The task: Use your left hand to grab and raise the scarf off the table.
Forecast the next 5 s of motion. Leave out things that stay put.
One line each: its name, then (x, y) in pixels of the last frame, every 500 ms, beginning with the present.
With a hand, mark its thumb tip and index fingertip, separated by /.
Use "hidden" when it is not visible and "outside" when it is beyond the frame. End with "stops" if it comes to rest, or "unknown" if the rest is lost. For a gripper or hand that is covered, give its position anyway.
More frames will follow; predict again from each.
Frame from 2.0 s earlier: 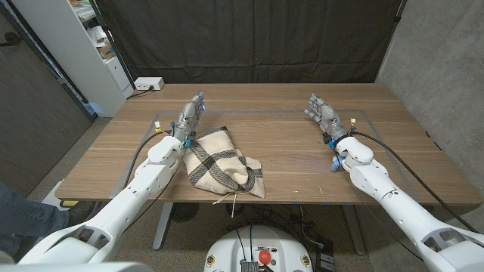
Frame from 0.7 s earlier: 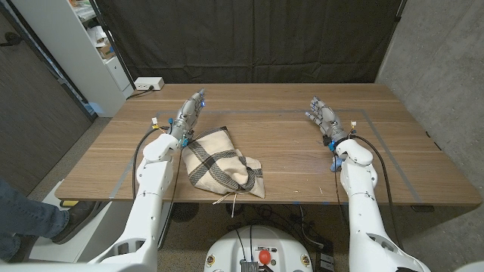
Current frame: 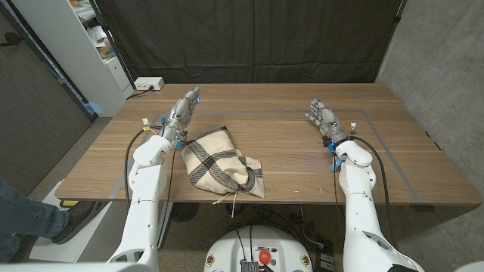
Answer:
left robot hand: (194, 93)/(197, 88) (190, 94)/(194, 88) (187, 94)/(191, 88) (186, 94)/(188, 88) (188, 95)/(190, 88) (190, 95)/(191, 88) (190, 96)/(191, 87) (190, 97)/(191, 87) (192, 101)/(193, 88) (193, 105)/(194, 91) (195, 110)/(193, 94)

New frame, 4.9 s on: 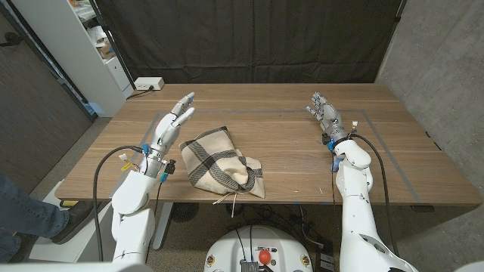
left robot hand: (194, 109)/(193, 94) (198, 113)/(195, 97) (201, 117)/(196, 98) (204, 121)/(197, 100) (208, 125)/(199, 101) (213, 128)/(203, 104) (217, 132)/(206, 107) (219, 135)/(208, 110) (222, 140)/(211, 111) (226, 145)/(215, 115) (228, 150)/(217, 117)

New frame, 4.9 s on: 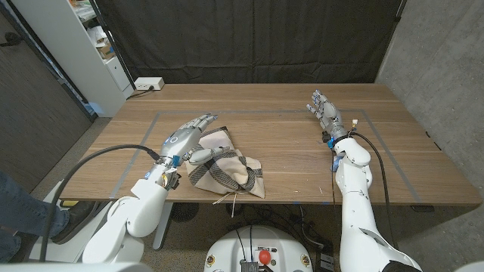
left robot hand: (229, 149)/(217, 116) (224, 153)/(216, 119) (224, 156)/(217, 123) (227, 160)/(218, 129) (230, 164)/(220, 134) (232, 168)/(222, 140) (233, 172)/(224, 144) (233, 175)/(225, 147) (233, 177)/(226, 150) stops

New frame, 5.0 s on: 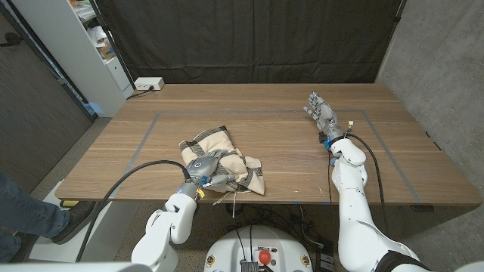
cream plaid scarf: (220, 162) (218, 160) (216, 159) (215, 158) (213, 158) stops
left robot hand: (230, 178)/(227, 154) (227, 175)/(225, 156) (225, 173)/(223, 157) (222, 172)/(222, 159) (220, 172)/(220, 159) (219, 171)/(219, 159) (219, 168)/(218, 156) (219, 165)/(217, 153) (217, 162)/(216, 150) (215, 158)/(214, 146) (214, 154)/(213, 142)
right robot hand: (304, 107)/(313, 92) (305, 107)/(314, 92) (306, 105)/(315, 90) (306, 104)/(315, 89) (306, 103)/(315, 89) (306, 102)/(315, 88) (306, 101)/(315, 87) (305, 101)/(315, 86) (304, 99)/(314, 85) stops

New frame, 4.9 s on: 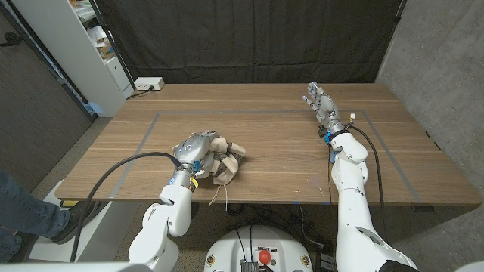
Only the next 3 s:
cream plaid scarf: (212, 156) (212, 153) (212, 150) (211, 147) (211, 142) (209, 135) (208, 128)
left robot hand: (214, 155)/(213, 143) (214, 151)/(214, 139) (213, 147)/(214, 135) (212, 143)/(213, 129) (211, 137)/(212, 123) (209, 130)/(211, 115) (208, 122)/(210, 107)

